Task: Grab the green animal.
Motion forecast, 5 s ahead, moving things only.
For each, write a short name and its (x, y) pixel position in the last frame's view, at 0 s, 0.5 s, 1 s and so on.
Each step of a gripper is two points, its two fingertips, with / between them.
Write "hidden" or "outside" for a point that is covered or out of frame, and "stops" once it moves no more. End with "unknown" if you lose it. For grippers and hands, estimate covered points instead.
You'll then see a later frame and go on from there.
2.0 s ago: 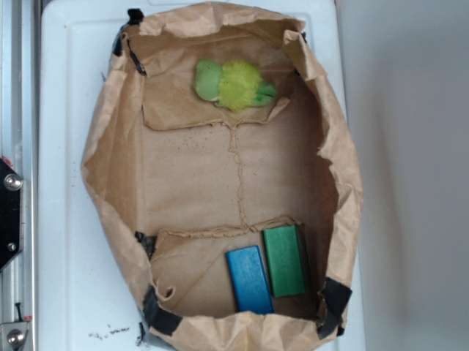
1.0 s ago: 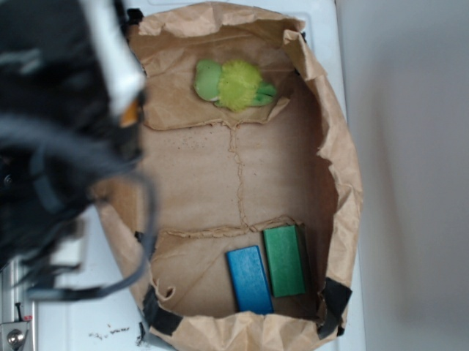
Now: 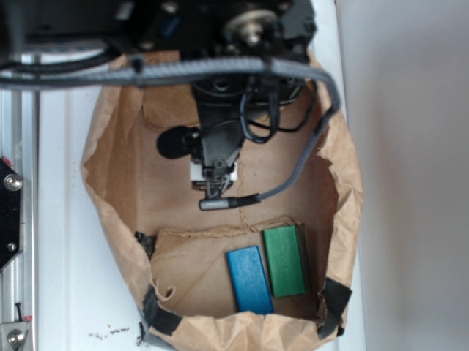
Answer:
robot's right gripper: (237, 80)/(238, 162) (253, 69)/(256, 148) (252, 70)/(255, 149) (254, 74)/(254, 150) (262, 70)/(261, 143) (264, 68)/(262, 138) (260, 64)/(257, 131) (258, 61)/(257, 127) (263, 63)/(260, 127) (274, 60)/(272, 124) (278, 74)/(277, 119)

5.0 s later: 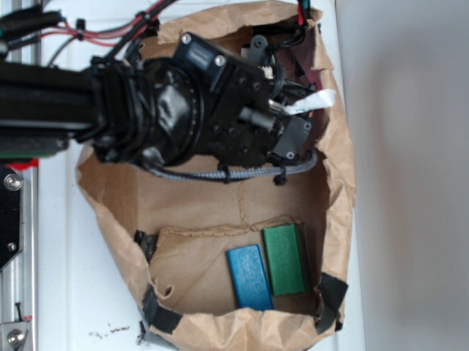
robot's right gripper: (278, 74)/(277, 119) (277, 83)/(277, 114) (273, 87)/(273, 116) (271, 83)/(272, 107) (283, 66)/(285, 92) (261, 46)/(261, 100) (229, 36)/(225, 113) (217, 64)/(211, 135) (243, 69)/(237, 139) (261, 59)/(258, 127) (241, 62)/(233, 126)

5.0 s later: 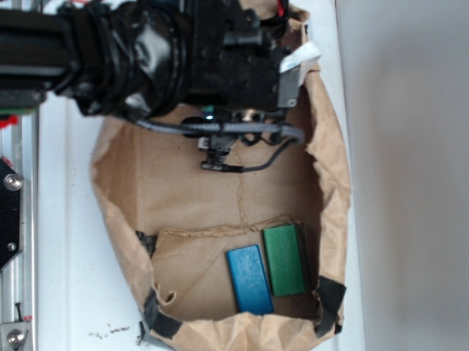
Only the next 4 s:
green plush animal: (223, 89) hidden hidden hidden hidden (225, 104) (256, 102) (228, 115) (192, 128)
robot's right gripper: (241, 62)/(233, 126) (227, 57)/(212, 119) (232, 56)/(219, 118) (234, 67)/(227, 108) (233, 70)/(227, 108) (232, 72)/(231, 116) (265, 62)/(267, 114) (240, 71)/(245, 128) (203, 68)/(207, 131)

